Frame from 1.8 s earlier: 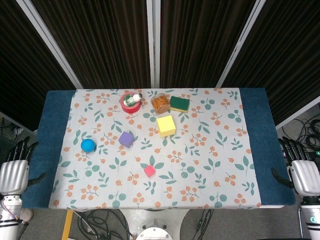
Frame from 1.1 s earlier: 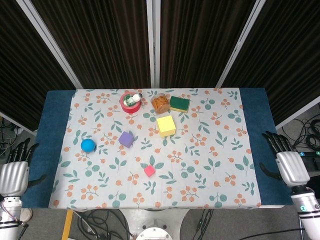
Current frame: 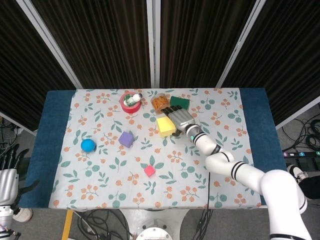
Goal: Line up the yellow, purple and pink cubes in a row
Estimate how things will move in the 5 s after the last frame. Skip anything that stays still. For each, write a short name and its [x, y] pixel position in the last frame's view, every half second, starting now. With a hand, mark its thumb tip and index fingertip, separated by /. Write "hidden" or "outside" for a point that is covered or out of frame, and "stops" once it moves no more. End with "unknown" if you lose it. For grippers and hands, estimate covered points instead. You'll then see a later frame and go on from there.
yellow cube: [166, 126] [166, 127] [163, 133] [160, 135] [154, 131] [150, 130] stops
left robot hand: [39, 181]/[29, 149] [39, 179]/[30, 149] [40, 180]/[30, 149] [40, 181]/[29, 150] [39, 182]/[29, 150] [44, 175]/[37, 144] [67, 156]/[69, 129] [95, 145]/[105, 122] [112, 144]/[122, 125] [121, 145]/[129, 129] [127, 150]/[133, 135]
right robot hand: [173, 134]/[162, 110] [170, 133]/[162, 114] [168, 140]/[160, 121] [164, 142]/[157, 124] [158, 139]/[151, 119] [168, 137]/[159, 113] [215, 135]/[208, 108] [251, 148]/[249, 118] [264, 153]/[266, 123] [269, 155]/[274, 125] [270, 155]/[274, 125]

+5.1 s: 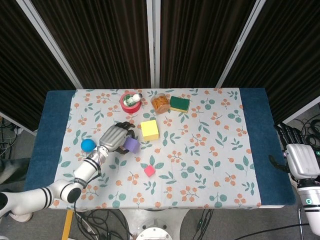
purple cube: [131, 145] [147, 149] [155, 150] [155, 147] [156, 146] [156, 146] hidden hidden hidden hidden hidden
left robot hand: [127, 151]/[134, 136] [142, 154]/[153, 141] [153, 154]/[165, 144] [154, 151]/[166, 141] [156, 150]/[168, 141] [159, 151]/[173, 139] [163, 156]/[182, 141] [162, 153]/[184, 135] [158, 149]/[181, 131] [156, 149]/[178, 132] [153, 153]/[175, 137]
right robot hand: [270, 155]/[274, 125] [274, 157]/[279, 127] [276, 157]/[281, 127] [277, 158]/[284, 127] [279, 158]/[287, 127] [280, 158]/[287, 127] stops

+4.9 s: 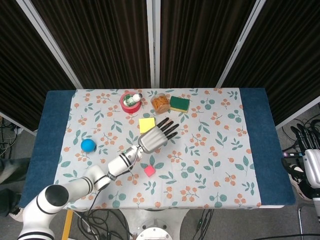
pink cube: [150, 171] [150, 171] [150, 171] [150, 171] hidden hidden hidden [154, 151] [154, 151] hidden hidden
left robot hand: [154, 149]/[178, 133] [147, 167]/[166, 155] [144, 173]/[161, 161] [145, 176]/[159, 166] [150, 171]/[163, 162] [153, 160]/[166, 153] [152, 155]/[166, 148] [151, 155]/[165, 148] [155, 156]/[171, 145] [160, 157]/[179, 141] [158, 157]/[179, 141]

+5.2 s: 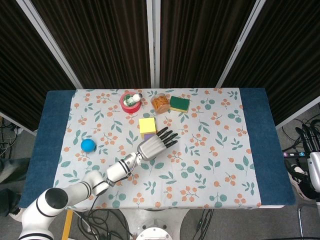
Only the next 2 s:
left robot hand: [157, 157]/[177, 142] [154, 154]/[174, 138] [154, 155]/[174, 136] [137, 140]/[149, 114] [59, 143]/[53, 110]
right robot hand: [286, 160]/[295, 128] [286, 160]/[295, 127] [286, 160]/[295, 128] [285, 162]/[294, 130] [274, 170]/[278, 140]

